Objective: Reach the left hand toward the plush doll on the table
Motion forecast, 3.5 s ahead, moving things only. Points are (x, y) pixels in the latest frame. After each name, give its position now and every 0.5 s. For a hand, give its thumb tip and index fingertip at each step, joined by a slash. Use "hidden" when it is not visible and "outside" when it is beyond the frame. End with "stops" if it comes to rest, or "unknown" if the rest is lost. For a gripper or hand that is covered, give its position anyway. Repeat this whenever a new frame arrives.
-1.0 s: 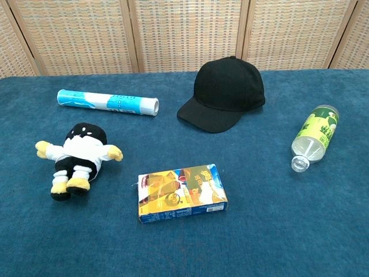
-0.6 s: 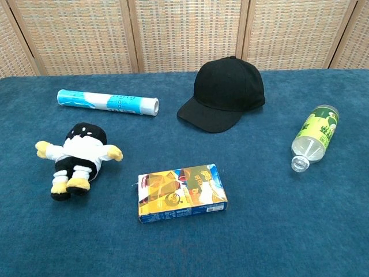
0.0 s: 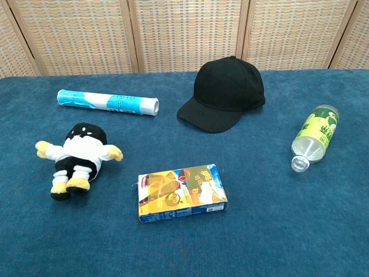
left robot hand: outside outside outside outside (4, 145)/(19, 128) (25, 150)/(39, 134) (37, 156)/(48, 141) (44, 156)/(50, 145)

